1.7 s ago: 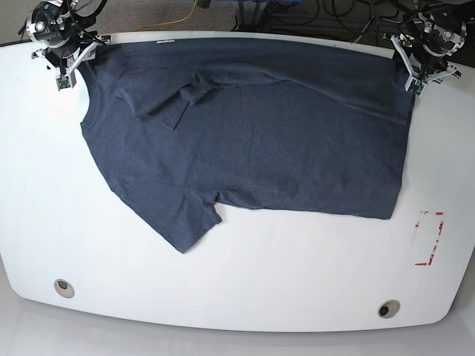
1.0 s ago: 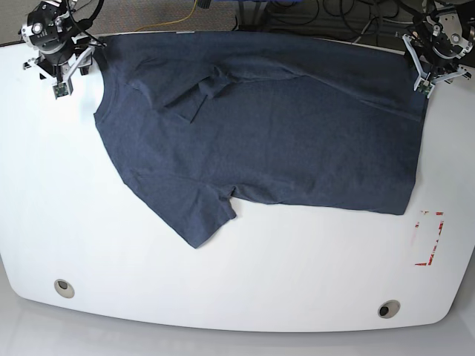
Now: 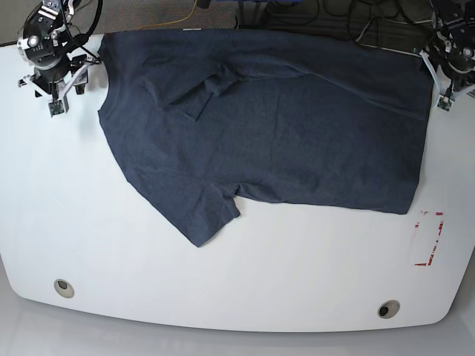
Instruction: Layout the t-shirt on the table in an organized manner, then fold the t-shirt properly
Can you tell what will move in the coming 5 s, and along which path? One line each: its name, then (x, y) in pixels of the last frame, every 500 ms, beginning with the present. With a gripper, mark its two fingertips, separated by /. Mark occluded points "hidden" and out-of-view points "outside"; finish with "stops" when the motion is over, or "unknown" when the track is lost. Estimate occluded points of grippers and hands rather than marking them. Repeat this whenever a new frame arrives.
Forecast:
robot's left gripper: (452, 93)/(431, 83) (469, 147)/(446, 140) (440, 199)/(417, 191) (428, 212)/(406, 206) (419, 213)/(397, 207) (418, 212)/(397, 206) (419, 211)/(397, 205) (418, 211)/(397, 206) (430, 212)/(408, 210) (427, 214)/(398, 213) (414, 212)/(386, 213)
robot's right gripper: (78, 95)/(60, 98) (80, 141)/(61, 145) (106, 187)/(88, 193) (123, 213)/(107, 217) (132, 199)/(117, 201) (143, 193)/(129, 194) (145, 188)/(131, 189) (143, 184)/(133, 185) (143, 182)/(142, 182) stops

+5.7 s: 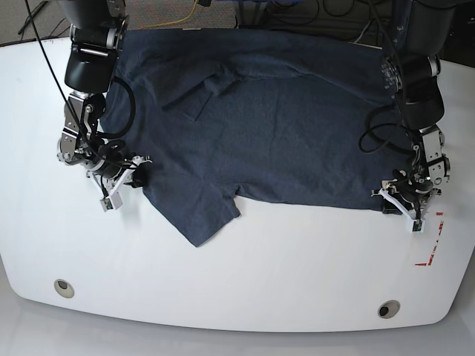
dark blue t-shirt: (265, 120) (264, 119) (263, 117) (263, 115) (262, 110) (261, 103) (262, 94) (266, 88) (270, 83) (274, 80) (275, 79)
robot's left gripper: (401, 212)/(384, 212) (393, 211)/(391, 211) (392, 204)/(390, 204) (393, 198)/(392, 198) (399, 192)/(397, 192) (390, 174)/(388, 174) (397, 162)/(396, 161) (408, 161)/(407, 160) (413, 151)/(412, 151) (424, 139)/(417, 135) (437, 154)/(417, 145)
robot's right gripper: (144, 182)/(143, 182) (144, 182)/(143, 182) (137, 182)/(136, 183) (133, 182)/(132, 183) (134, 168)/(133, 168) (133, 149)/(131, 150) (119, 141)/(118, 141) (132, 131)/(131, 131) (133, 117)/(132, 117) (133, 106)/(119, 113) (137, 108)/(108, 122)

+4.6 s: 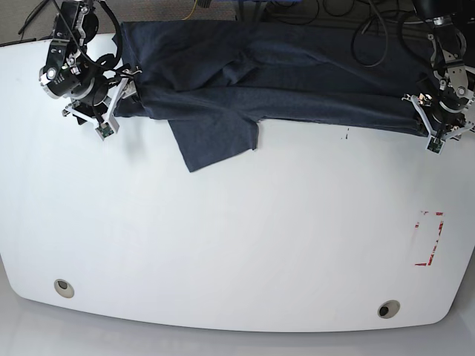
dark blue t-shirt: (275, 79) (275, 79) (275, 79) (275, 79) (275, 79) (275, 81) (275, 88) (271, 99) (260, 118) (254, 127) (251, 124)
robot's left gripper: (432, 141)/(419, 135) (439, 157)/(419, 149) (441, 185)/(421, 179) (417, 165)/(417, 165) (413, 128)/(413, 128) (407, 99)/(407, 99) (403, 109)/(403, 109) (397, 118)/(397, 118) (389, 128)/(389, 128) (387, 137)/(387, 137) (385, 137)/(385, 137)
robot's right gripper: (135, 103)/(113, 114) (137, 113)/(107, 127) (156, 137)/(126, 152) (173, 135)/(171, 136) (193, 107)/(193, 107) (180, 94)/(179, 94) (173, 93)/(173, 93) (169, 111)/(169, 111) (151, 135)/(150, 135) (139, 142)/(139, 142) (130, 140)/(127, 142)

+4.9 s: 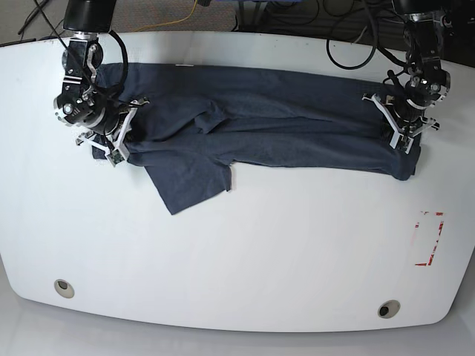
dark blue t-shirt: (251, 125) (253, 122) (254, 122) (255, 122) (255, 122) (255, 122) (255, 122) (255, 122) (258, 117) stops
robot's left gripper: (386, 138)/(386, 138) (387, 137)/(387, 137) (394, 145)/(394, 145) (393, 152)/(393, 152) (393, 152)/(393, 152) (393, 152)/(393, 152) (393, 152)/(393, 152) (393, 152)/(393, 152) (392, 152)/(392, 152) (391, 145)/(391, 145) (391, 144)/(391, 144)
robot's right gripper: (133, 141)/(133, 141) (133, 161)/(111, 170) (146, 190)/(125, 196) (160, 199)/(141, 202) (170, 194)/(152, 196) (196, 188)/(179, 192) (189, 188)/(187, 189) (181, 194)/(180, 194) (201, 159)/(200, 160) (208, 126)/(207, 126) (223, 98)/(209, 111)

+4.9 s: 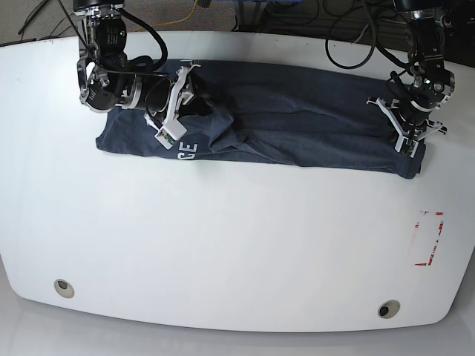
robot's left gripper: (391, 144)/(391, 144) (391, 144)/(391, 144) (391, 144)/(391, 144) (395, 163)/(394, 163) (426, 160)/(425, 160) (456, 163)/(433, 163) (435, 170)/(412, 170) (422, 185)/(400, 185) (412, 186)/(389, 185) (412, 179)/(390, 177) (410, 175)/(390, 173)
robot's right gripper: (221, 104)/(214, 111) (224, 75)/(204, 101) (202, 124)/(183, 143) (177, 137)/(177, 137) (186, 118)/(185, 118) stops

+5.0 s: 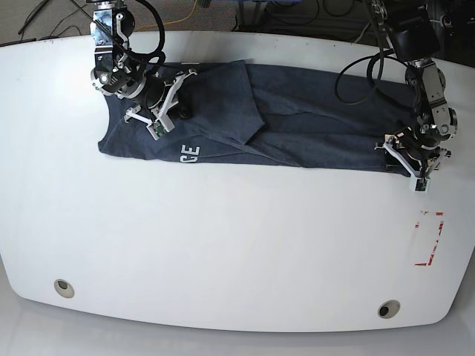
robot's left gripper: (410, 175)/(390, 173) (401, 174)/(400, 174) (417, 182)/(416, 182) (421, 165)/(421, 165) (426, 154)/(426, 154) (426, 149)/(425, 149) (429, 131)/(419, 130) (449, 122)/(433, 121) outside/(466, 129) (452, 136)/(435, 135) (462, 139)/(443, 139)

